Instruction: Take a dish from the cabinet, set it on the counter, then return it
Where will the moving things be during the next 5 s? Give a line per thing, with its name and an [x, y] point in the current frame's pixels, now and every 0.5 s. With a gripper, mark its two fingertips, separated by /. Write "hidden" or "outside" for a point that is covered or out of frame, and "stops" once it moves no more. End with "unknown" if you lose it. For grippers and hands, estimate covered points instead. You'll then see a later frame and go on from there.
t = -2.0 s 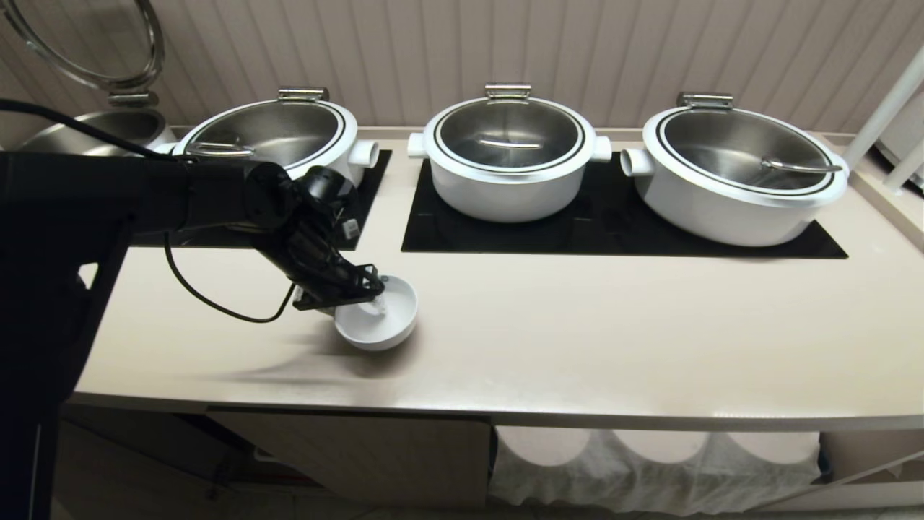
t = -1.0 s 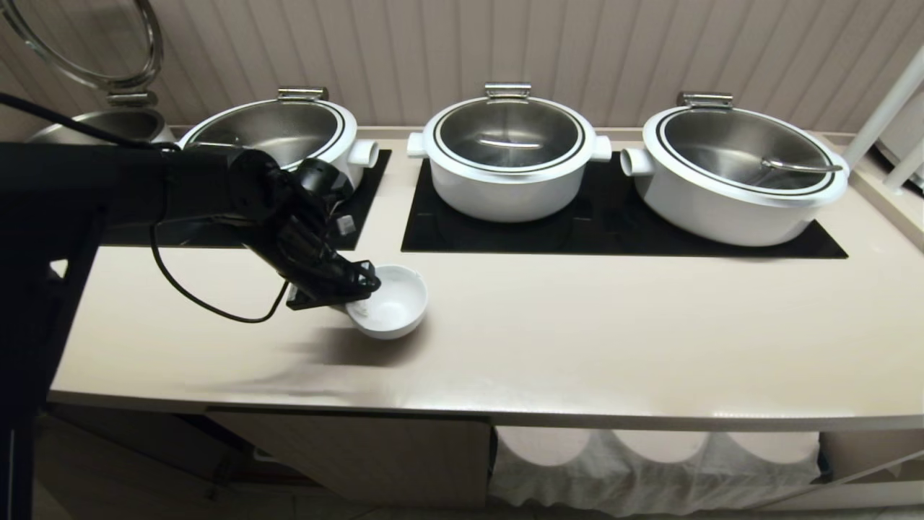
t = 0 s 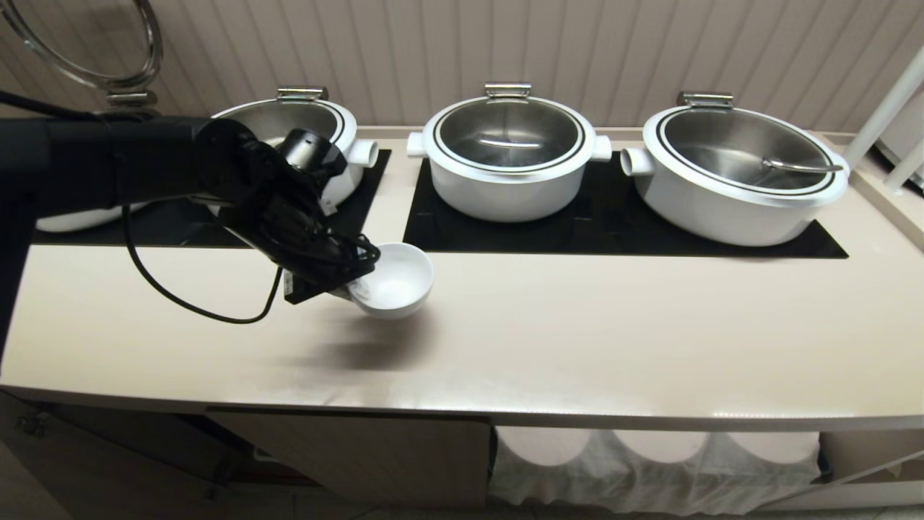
white bowl: [390, 280] [380, 282] [351, 302] [309, 343] [257, 412] [199, 498] hidden hidden hidden hidden hidden
robot's left gripper: [355, 305]/[362, 302] [346, 308]/[353, 305] [319, 331]/[327, 327] [277, 369]/[286, 364] [225, 439]/[235, 434] outside outside outside outside outside outside

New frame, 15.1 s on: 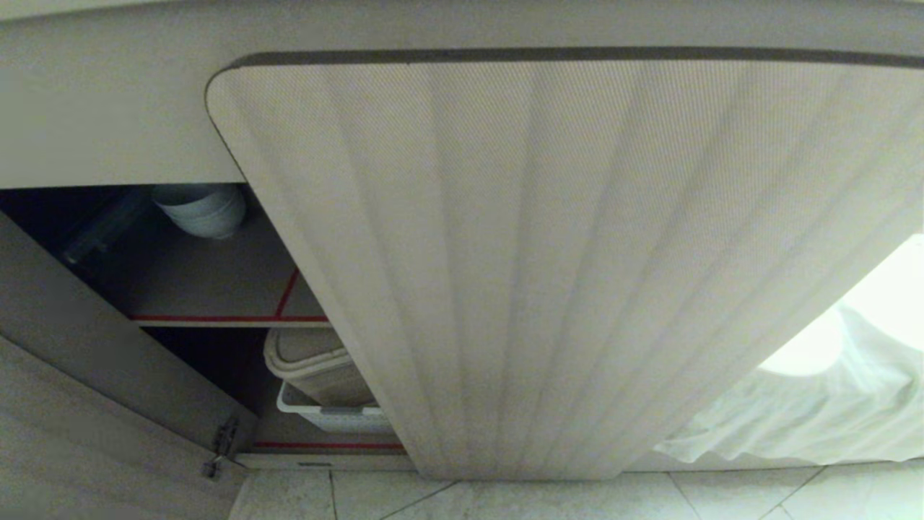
white bowl: hidden hidden hidden hidden [144, 519] [159, 503] [182, 476] [202, 444] [218, 409] [234, 373] [250, 345]
robot's left gripper: outside outside outside outside outside outside outside [171, 497]/[179, 488] [195, 453]/[201, 444] [221, 426]/[226, 418] [231, 394]/[235, 386]

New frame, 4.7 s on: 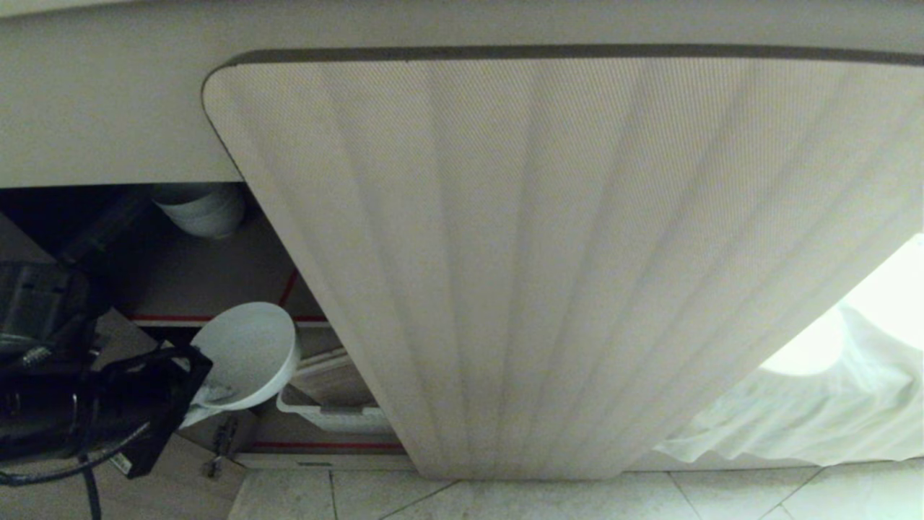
white bowl: [241, 357] [258, 335] [266, 328] [269, 313] [279, 297] [287, 287] [290, 280] [290, 276] [287, 270] stops
robot's left gripper: [225, 408]/[230, 399] [243, 384]/[248, 376] [251, 372]/[255, 365] [251, 356]/[255, 350] [261, 338]/[265, 332] [271, 324]/[275, 318] [276, 317]/[280, 311] [278, 308]/[282, 304] [275, 306]/[279, 301] [269, 293]/[273, 288] [268, 299]/[273, 294]

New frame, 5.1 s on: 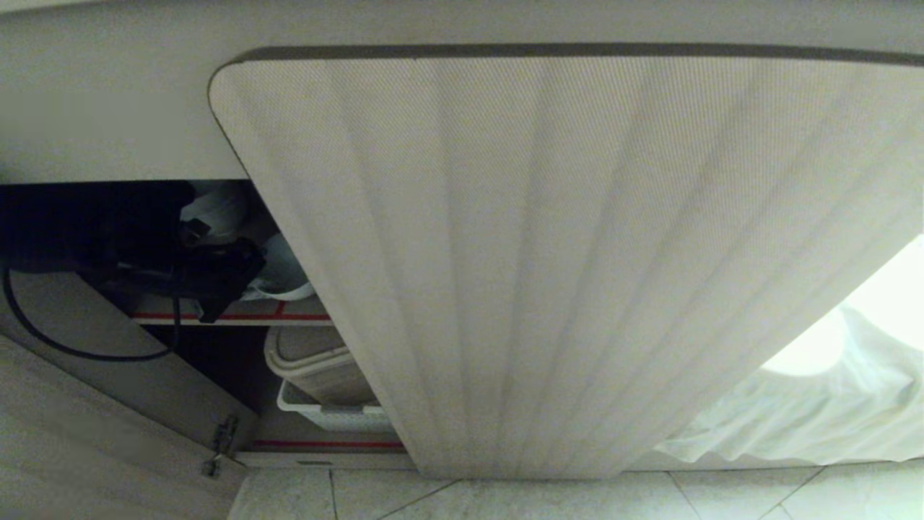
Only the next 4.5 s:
robot's left gripper: [269, 297]/[273, 292] [271, 296]/[275, 291] [275, 301]/[279, 297] [273, 314]/[278, 309] [273, 313]/[277, 307] [273, 310]/[277, 305] [264, 317]/[286, 290] [257, 321]/[291, 280] stops

